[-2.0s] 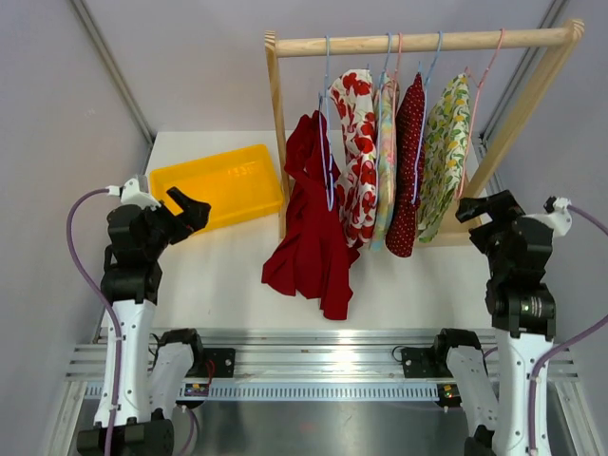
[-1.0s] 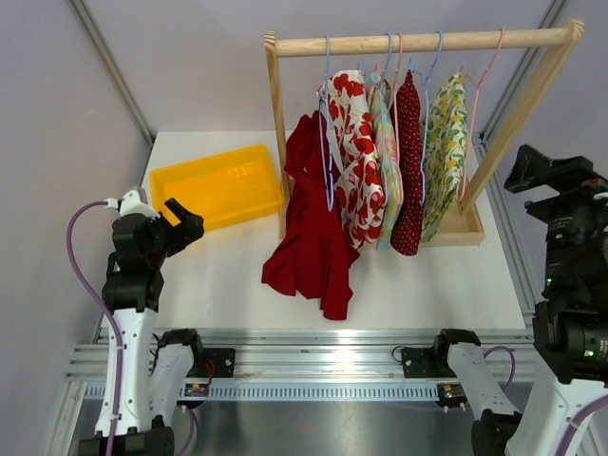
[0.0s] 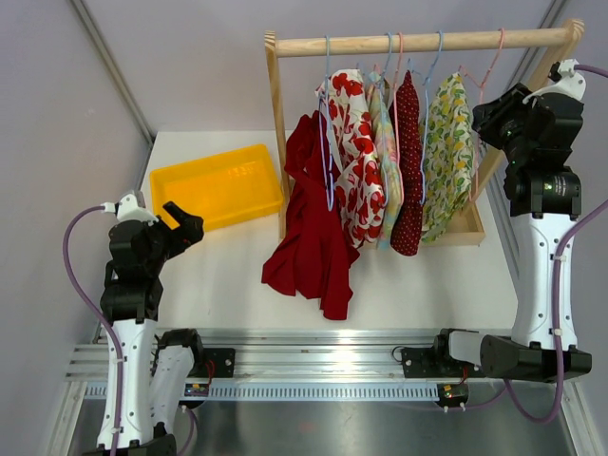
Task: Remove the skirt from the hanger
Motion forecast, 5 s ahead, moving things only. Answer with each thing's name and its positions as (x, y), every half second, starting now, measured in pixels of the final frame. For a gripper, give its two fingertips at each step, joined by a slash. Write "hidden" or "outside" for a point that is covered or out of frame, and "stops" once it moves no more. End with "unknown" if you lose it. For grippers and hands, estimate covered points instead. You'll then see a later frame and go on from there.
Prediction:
lemon print skirt: (447, 160) (451, 155) (458, 158) (463, 197) (460, 211) (458, 215) (455, 228) (444, 260) (421, 300) (379, 272) (345, 320)
pastel floral skirt: (387, 162) (391, 162) (389, 162) (390, 162) (389, 162) (387, 162) (385, 162) (385, 162) (384, 161) (382, 159) (374, 160)
white skirt with red poppies: (356, 159) (361, 160) (359, 159) (361, 159) (360, 159) (359, 159) (356, 157) (356, 157) (356, 157) (356, 154) (358, 145)
pink hanger: (479, 114) (485, 106) (498, 106) (507, 167) (509, 194) (506, 201) (505, 205) (504, 203) (501, 179) (478, 129) (495, 88)
blue hanger: (424, 116) (426, 117) (425, 116) (426, 117) (425, 117) (424, 116) (423, 116) (423, 116) (422, 115) (418, 112) (412, 111)
pink hanger: (392, 116) (395, 116) (394, 116) (395, 116) (395, 116) (394, 116) (394, 116) (394, 116) (394, 116) (391, 114) (380, 111)
blue hanger: (379, 116) (381, 116) (380, 116) (381, 116) (381, 116) (380, 116) (380, 116) (380, 116) (380, 116) (377, 113) (365, 108)
plain dark red skirt: (312, 223) (312, 223) (312, 223) (312, 223) (312, 223) (312, 223) (312, 223) (312, 223) (312, 223) (311, 222) (304, 211)
robot's left gripper: (172, 233)/(200, 218) (176, 229)/(204, 215) (221, 132)/(257, 140) (383, 194)/(413, 231) (420, 260)/(442, 307) (436, 272)/(458, 318) (446, 284)/(446, 284) (406, 349)/(406, 349) (334, 404)/(335, 404) (295, 364)/(295, 364) (271, 378)/(271, 378)
robot's right gripper: (476, 109)/(486, 115) (472, 111)/(472, 111) (495, 93)/(495, 93) (494, 155)/(494, 155) (494, 193)/(494, 193) (491, 196)/(491, 196) (491, 197)/(491, 197) (492, 201)/(492, 201) (489, 176)/(489, 176) (463, 133)/(463, 133) (488, 83)/(488, 83)

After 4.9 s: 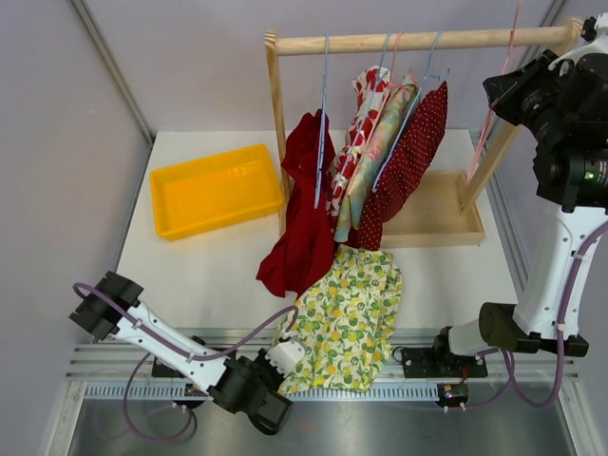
lemon print skirt: (344, 321) (353, 314) (297, 287) (208, 194) (235, 180) (232, 177) (228, 177) stops
red polka dot skirt: (402, 163) (405, 165) (402, 157) (414, 163) (418, 160) (420, 164) (415, 164) (408, 162) (411, 163) (424, 171) (431, 194)
pastel floral skirt: (373, 160) (376, 162) (377, 154) (392, 159) (392, 155) (393, 157) (390, 157) (386, 156) stops
white skirt with red poppies: (357, 145) (362, 143) (352, 145) (364, 160) (364, 157) (365, 160) (362, 159) (356, 155) stops
pink hanger: (496, 88) (489, 86) (480, 94) (492, 103) (490, 97) (503, 102) (504, 97) (499, 87) (500, 85) (497, 95) (494, 93)
blue hanger: (412, 111) (410, 110) (415, 106) (426, 112) (429, 109) (429, 110) (427, 111) (423, 112) (433, 108) (457, 116) (469, 141)
pink hanger: (380, 111) (378, 110) (384, 106) (400, 111) (400, 109) (400, 110) (397, 111) (394, 111) stops
blue hanger: (366, 108) (362, 108) (372, 106) (383, 111) (384, 110) (385, 111) (382, 111) (378, 111) stops
plain dark red skirt: (304, 211) (304, 209) (316, 195) (311, 213) stops
robot's left gripper: (268, 378)/(269, 378) (290, 309)/(290, 309) (237, 221)/(237, 222) (197, 84)/(198, 84) (200, 103)/(200, 103) (181, 178)/(213, 170) (182, 189)/(217, 179) (188, 203)/(222, 195) (191, 204)/(226, 196) (235, 133)/(284, 146) (370, 207)/(396, 247)
robot's right gripper: (489, 82)/(489, 82) (482, 81)/(482, 81) (469, 95)/(469, 95) (453, 108)/(478, 128) (455, 124)/(482, 145) (484, 113)/(517, 135) (440, 100)/(465, 115) (408, 109)/(432, 120) (420, 109)/(420, 109) (444, 102)/(444, 102) (458, 148)/(458, 148)

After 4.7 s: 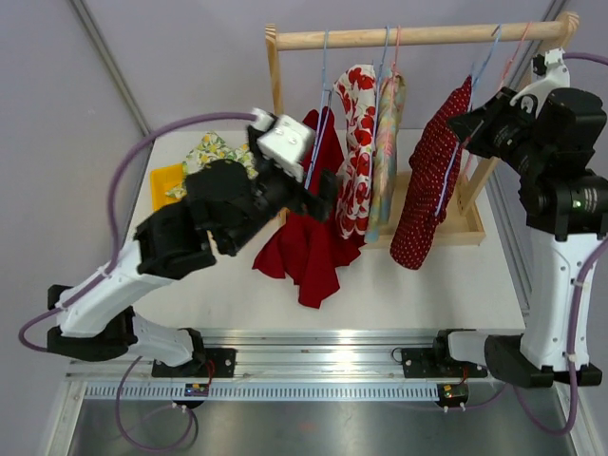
red polka dot skirt: (429, 175) (432, 206) (431, 217) (418, 242) (396, 287) (368, 336) (343, 313) (245, 271) (196, 188) (205, 175) (218, 191)
pink hanger: (496, 99) (492, 90) (492, 86) (490, 84) (487, 83) (491, 84) (501, 94) (502, 101) (503, 99) stops
blue hanger: (466, 120) (471, 155) (471, 169) (470, 154) (466, 122) (448, 91) (447, 111) stops
robot's left gripper: (299, 148)/(343, 177) (388, 220)/(410, 262) (420, 260)/(432, 297) (429, 290)/(429, 290) (359, 411)/(359, 411) (344, 402)/(344, 402) (281, 297)/(281, 297) (206, 198)/(206, 198) (178, 77)/(178, 77) (216, 140)/(216, 140) (185, 155)/(215, 145)
robot's right gripper: (452, 121)/(452, 121) (455, 160)/(455, 160) (449, 167)/(449, 167) (452, 164)/(452, 164) (451, 124)/(451, 124) (434, 90)/(434, 90) (426, 116)/(434, 120) (418, 130)/(448, 144) (414, 151)/(443, 165) (420, 157)/(449, 169) (422, 145)/(447, 146)

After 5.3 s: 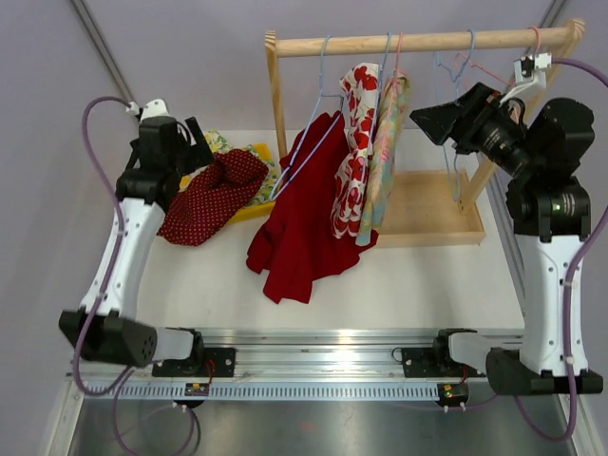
pastel floral skirt: (383, 159) (382, 166) (387, 148) (398, 146) (424, 164) (430, 190) (423, 171) (427, 169) (435, 175) (434, 175) (434, 194)
white skirt with red poppies: (354, 152) (355, 161) (356, 150) (363, 158) (366, 160) (368, 205) (364, 168) (367, 159) (368, 167) (367, 163) (371, 173)
pink hanger: (503, 89) (505, 92) (505, 95) (501, 100) (503, 115) (518, 150) (521, 136) (522, 130) (522, 129) stops
blue hanger: (453, 111) (452, 106) (451, 106) (447, 108) (458, 123) (467, 147) (466, 135) (467, 130) stops
pink hanger: (390, 115) (390, 117) (393, 111) (409, 112) (437, 126) (448, 152) (437, 122) (447, 119) (463, 137) (468, 141) (467, 142)
blue hanger: (375, 115) (374, 117) (375, 115) (382, 115) (384, 128) (381, 154) (384, 138) (388, 135) (388, 136) (378, 133) (373, 133)
plain dark red skirt: (308, 212) (308, 212) (308, 212) (308, 212) (308, 215) (306, 230) (311, 223) stops
blue hanger with clips: (310, 123) (310, 123) (310, 123) (310, 122) (315, 134) (319, 154) (316, 140) stops
wooden clothes rack: (418, 138) (418, 138) (418, 138) (418, 136) (421, 142) (429, 158) stops
robot's left gripper: (172, 165)/(206, 151) (187, 215)/(225, 208) (183, 239)/(220, 232) (189, 233)/(226, 229) (265, 164)/(305, 180) (357, 177)/(387, 208) (367, 183)/(396, 217) (380, 201)/(404, 238) (435, 260)/(454, 306) (445, 255)/(450, 262) (445, 276)/(445, 276)
robot's right gripper: (413, 114)/(435, 119) (389, 102)/(409, 108) (382, 119)/(395, 122) (396, 118)/(396, 118) (425, 126)/(425, 126) (440, 157)/(440, 157) (423, 130)/(423, 130) (440, 124)/(440, 124) (455, 141)/(455, 141) stops

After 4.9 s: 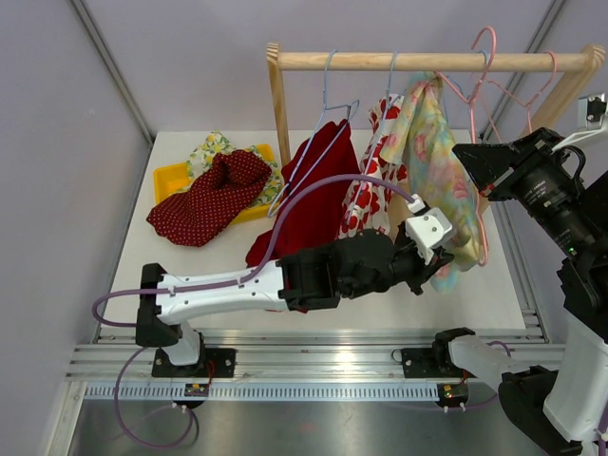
pastel floral skirt: (435, 177) (432, 242) (358, 252) (284, 261) (239, 217) (226, 137) (232, 169) (229, 172) stops
white skirt with red poppies: (372, 176) (367, 166) (367, 165) (367, 163) (368, 168) (368, 175) (370, 172) (371, 174) (371, 165) (377, 148) (388, 150)
blue hanger: (467, 127) (470, 122) (466, 127) (463, 132) (462, 127) (465, 114) (465, 115) (465, 117) (466, 120) (468, 126) (468, 130)
pink hanger: (470, 142) (460, 141) (448, 139) (435, 137) (429, 135) stops
blue hanger: (374, 134) (369, 131) (370, 131) (372, 132) (375, 133) (379, 134) (385, 134) (386, 134) (385, 133) (398, 124) (414, 126)
plain dark red skirt: (312, 221) (312, 221) (315, 215) (319, 208) (318, 210) (312, 219) stops
robot's left gripper: (452, 257)/(452, 257) (391, 377)/(391, 377) (294, 346)/(294, 346) (248, 244)/(248, 244) (195, 92)/(195, 92) (184, 98)/(184, 98) (183, 166)/(213, 153) (167, 148)/(205, 136) (163, 182)/(202, 172) (171, 183)/(210, 178) (274, 149)/(311, 174)
robot's right gripper: (458, 144)/(458, 144) (450, 144)/(450, 144) (433, 111)/(433, 111) (421, 139)/(421, 139) (407, 142)/(438, 155) (417, 155)/(451, 166) (433, 147)/(468, 149) (393, 117)/(421, 120) (367, 134)/(390, 137) (384, 132)/(384, 132) (400, 134)/(400, 134)

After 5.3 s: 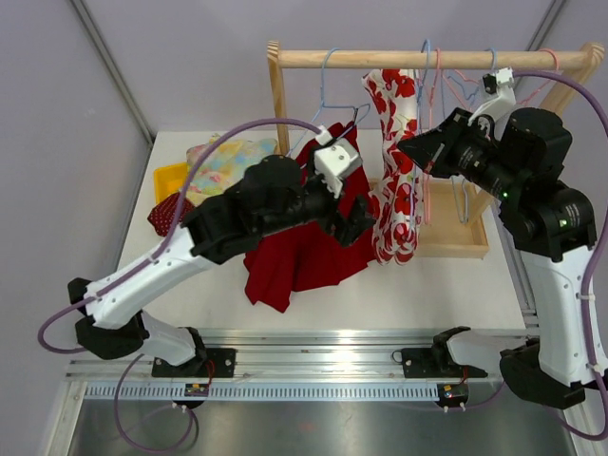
white skirt with red poppies: (395, 166) (401, 196) (397, 198) (393, 195) (395, 222) (378, 258) (333, 295) (256, 293) (201, 267) (196, 214) (190, 149)
blue hanger: (467, 131) (470, 125) (471, 124) (472, 122) (470, 119) (467, 115) (465, 114) (462, 114) (465, 121) (466, 131) (467, 131)
pink hanger: (429, 134) (427, 131) (424, 125) (421, 118) (422, 118) (428, 121) (435, 126) (423, 129) (418, 127) (425, 134) (428, 130)
blue hanger: (418, 140) (428, 180) (424, 179) (419, 175) (413, 165) (406, 153) (397, 143) (395, 143) (392, 131) (388, 138) (386, 154)
robot's left gripper: (347, 185)/(375, 218) (379, 213)/(384, 218) (372, 215)/(391, 245) (369, 218)/(385, 252) (396, 240)/(397, 240) (352, 353)/(352, 353) (315, 326)/(315, 326) (222, 214)/(222, 214) (185, 162)/(185, 162) (139, 85)/(139, 85) (129, 58)/(129, 58)
robot's right gripper: (401, 144)/(401, 144) (410, 185)/(410, 185) (403, 184)/(403, 184) (404, 180)/(404, 180) (400, 181)/(400, 181) (389, 146)/(389, 146) (378, 135)/(378, 135) (382, 153)/(382, 153) (385, 123)/(385, 123) (375, 138)/(375, 138) (373, 158)/(373, 158)

